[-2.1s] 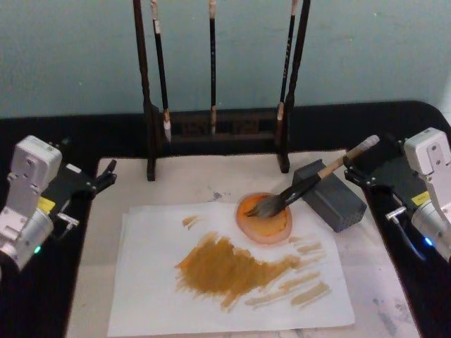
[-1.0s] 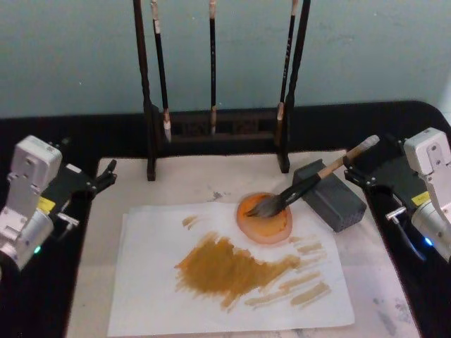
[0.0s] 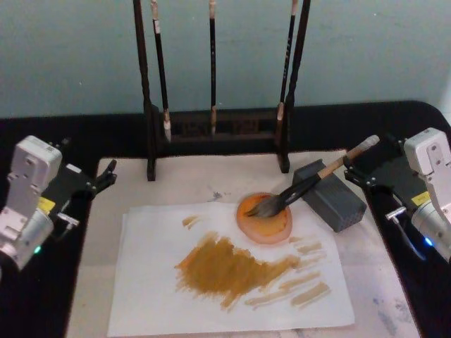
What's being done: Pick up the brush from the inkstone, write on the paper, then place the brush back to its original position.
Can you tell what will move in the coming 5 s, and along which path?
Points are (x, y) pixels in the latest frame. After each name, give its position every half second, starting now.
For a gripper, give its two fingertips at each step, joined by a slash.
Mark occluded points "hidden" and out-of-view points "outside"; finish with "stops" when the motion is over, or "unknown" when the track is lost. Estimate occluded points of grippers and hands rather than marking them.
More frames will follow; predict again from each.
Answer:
robot's right gripper: (345, 157)/(386, 133) (345, 157)/(386, 133) (346, 155)/(388, 133) (356, 150)/(396, 145) (355, 150)/(384, 166) (344, 143)/(366, 165) (341, 135)/(360, 160) (338, 136)/(355, 162) (337, 139)/(354, 166) (338, 140)/(354, 164) (341, 145)/(350, 158)

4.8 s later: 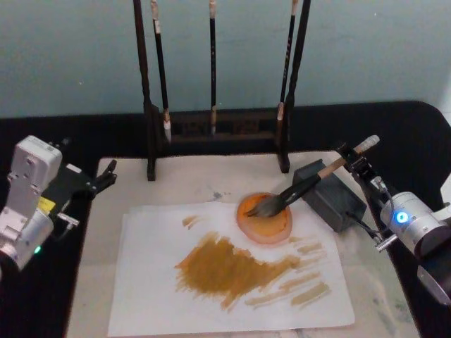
large calligraphy brush with wooden handle: (309, 181) (309, 180) (309, 180) (309, 165) (308, 142) (298, 142) (290, 171) (283, 201) (273, 228) (267, 244) (265, 249)
robot's right gripper: (339, 143)/(352, 161) (345, 150)/(348, 156) (345, 151)/(348, 155) (345, 138)/(348, 143) (347, 99)/(351, 102) (323, 98)/(328, 99) (302, 127)/(308, 124) (290, 163)/(296, 157) (279, 192)/(284, 185) (267, 211)/(271, 204) (264, 214)/(269, 206)

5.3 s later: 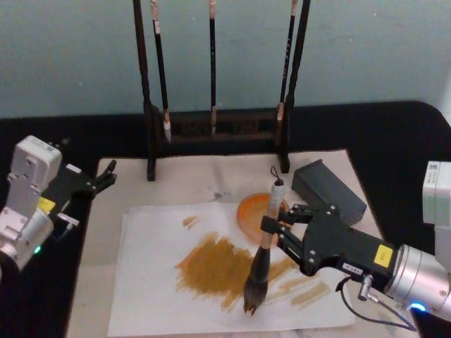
large calligraphy brush with wooden handle: (264, 250) (275, 256) (289, 255) (299, 253) (307, 246) (308, 222) (302, 173) (317, 133) (318, 150) (315, 164) (315, 171)
robot's right gripper: (264, 217)/(268, 208) (274, 223)/(279, 214) (287, 221)/(292, 213) (298, 219)/(303, 211) (308, 216)/(313, 208) (309, 194)/(315, 186) (312, 135)/(318, 130) (342, 92)/(348, 91) (350, 115)/(354, 118) (350, 132)/(352, 136) (351, 142)/(354, 147)

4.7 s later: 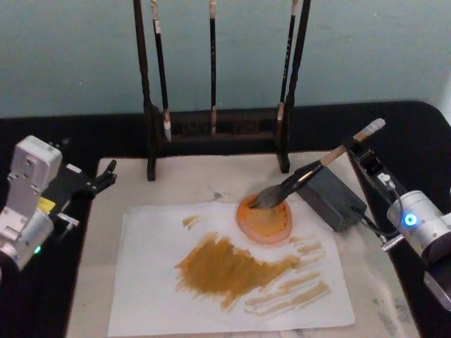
large calligraphy brush with wooden handle: (314, 168) (315, 172) (312, 177) (310, 179) stops
robot's right gripper: (350, 137)/(352, 142) (352, 145)/(354, 149) (349, 148)/(352, 153) (347, 152)/(349, 156) (346, 151)/(350, 156) (342, 143)/(352, 161) (340, 140)/(355, 165) (353, 145)/(368, 171) (364, 146)/(390, 167) (338, 149)/(384, 142) (329, 158)/(375, 137)

